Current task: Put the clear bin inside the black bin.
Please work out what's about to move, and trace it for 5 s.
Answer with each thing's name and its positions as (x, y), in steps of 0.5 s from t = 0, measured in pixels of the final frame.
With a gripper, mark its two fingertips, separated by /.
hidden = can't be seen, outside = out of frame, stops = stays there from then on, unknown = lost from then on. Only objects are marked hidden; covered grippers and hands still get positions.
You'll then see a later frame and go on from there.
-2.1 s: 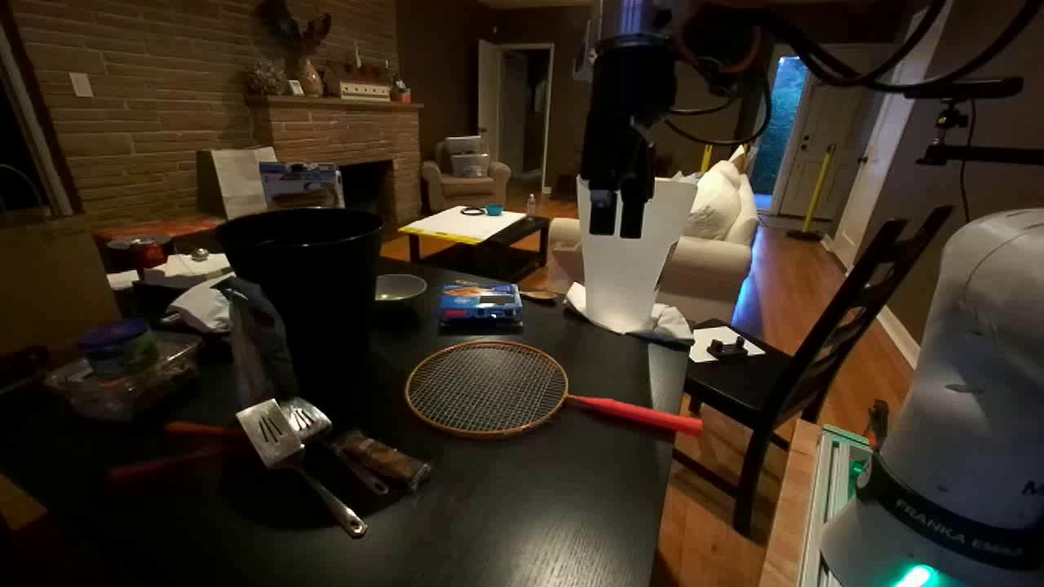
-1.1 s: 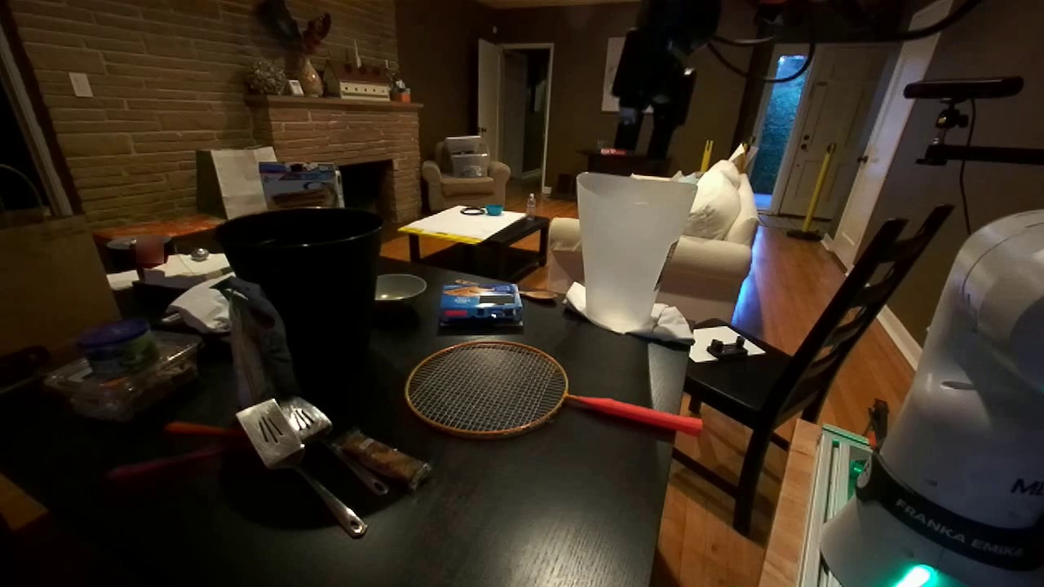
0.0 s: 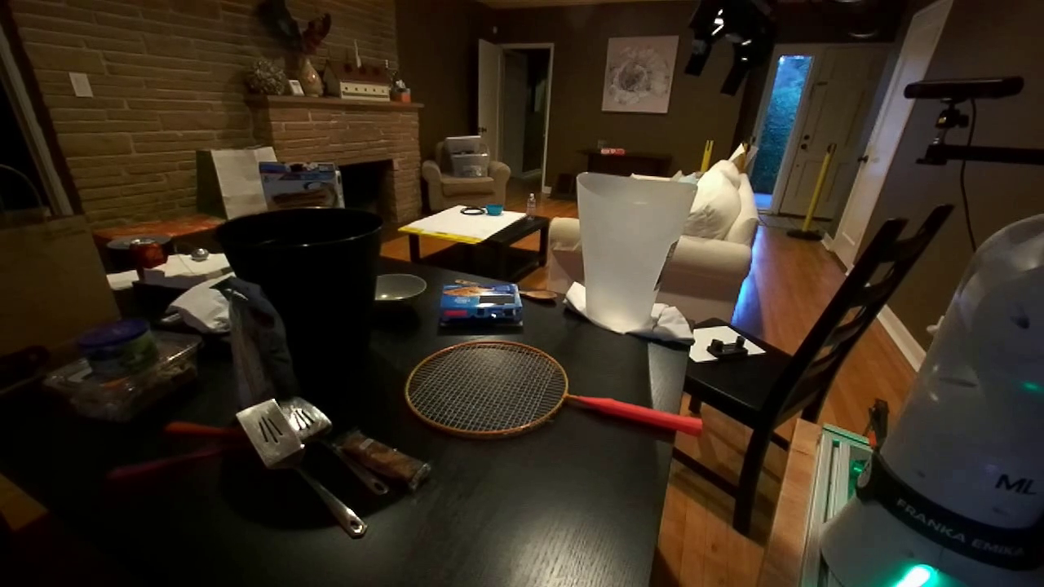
clear plastic bin: (630, 251) (630, 251) (630, 251) (630, 251) (631, 253) (630, 253) (620, 234) (586, 220) (541, 219) (461, 232) (405, 255)
gripper: (727, 95)/(693, 78) (676, 117)/(639, 114) (665, 118)/(629, 117) (633, 187)/(599, 193) (607, 211)/(581, 221) (596, 211)/(587, 214) (588, 194)/(587, 195) (577, 176)/(576, 177) (531, 184)/(530, 185) (451, 199)/(451, 200) (412, 210)/(413, 211)

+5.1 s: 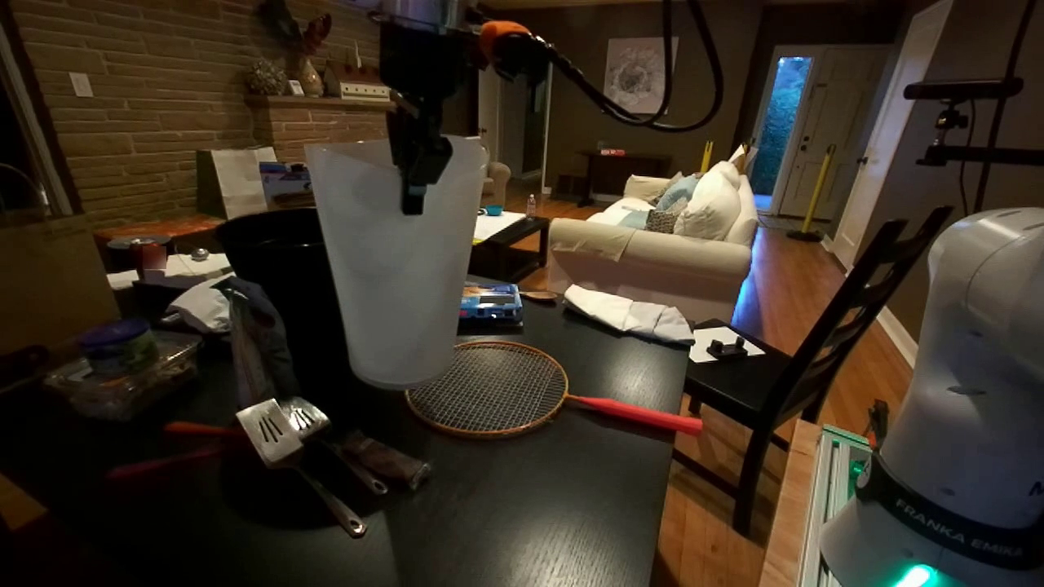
clear plastic bin: (398, 258) (409, 278) (376, 268) (349, 278) (298, 143) (322, 85) (346, 54) (333, 60) (320, 66) (309, 117) (300, 198)
gripper: (412, 210)/(413, 211) (425, 235)/(425, 236) (381, 234)/(381, 236) (365, 230)/(366, 231) (338, 58)/(340, 60) outside outside outside outside (309, 59)/(309, 59) (293, 86)/(293, 87)

